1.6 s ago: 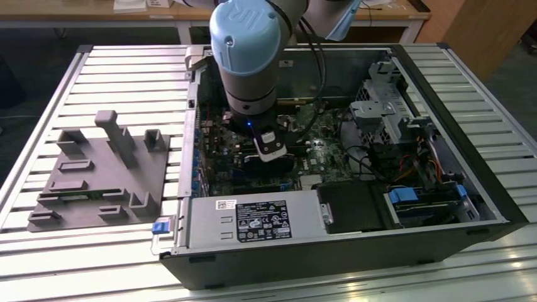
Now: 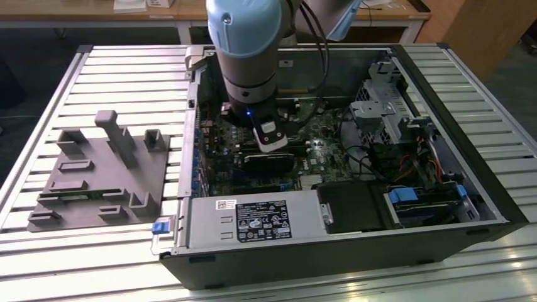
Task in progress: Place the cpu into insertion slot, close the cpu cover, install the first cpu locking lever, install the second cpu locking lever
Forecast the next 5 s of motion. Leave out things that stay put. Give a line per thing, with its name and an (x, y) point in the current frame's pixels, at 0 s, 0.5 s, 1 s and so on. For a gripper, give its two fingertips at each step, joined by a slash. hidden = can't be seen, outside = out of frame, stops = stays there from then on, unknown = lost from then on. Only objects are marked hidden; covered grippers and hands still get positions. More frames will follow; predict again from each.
gripper: (259, 137)/(258, 137) (259, 135)/(259, 135) (261, 138)/(260, 138) (263, 137)/(263, 137) (265, 135)/(265, 135) (267, 135)/(266, 135) (271, 137)/(271, 137) (275, 135)/(275, 135) (278, 132)/(278, 132) (278, 129)/(278, 129) (277, 127)/(277, 127)

